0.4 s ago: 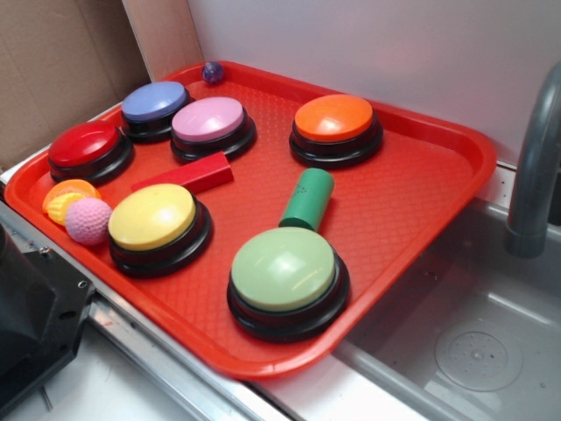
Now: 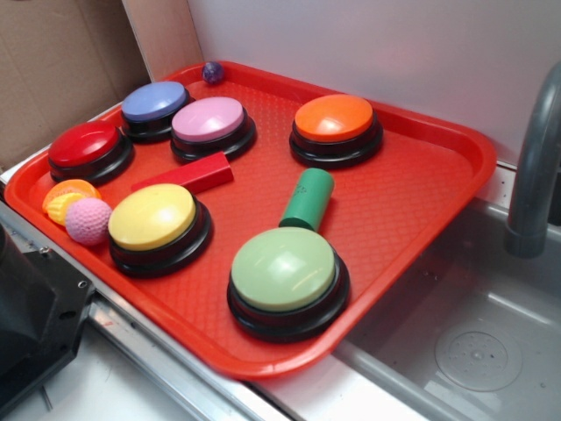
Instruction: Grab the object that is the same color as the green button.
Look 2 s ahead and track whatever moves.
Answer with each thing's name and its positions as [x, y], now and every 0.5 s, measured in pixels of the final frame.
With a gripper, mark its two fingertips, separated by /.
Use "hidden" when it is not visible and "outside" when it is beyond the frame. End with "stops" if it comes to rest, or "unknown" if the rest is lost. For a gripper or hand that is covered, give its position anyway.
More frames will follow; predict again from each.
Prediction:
robot's right gripper: outside/[25, 1] [92, 43]/[155, 45] [241, 144]/[315, 138] [287, 209]/[360, 207] [300, 216]/[354, 211]

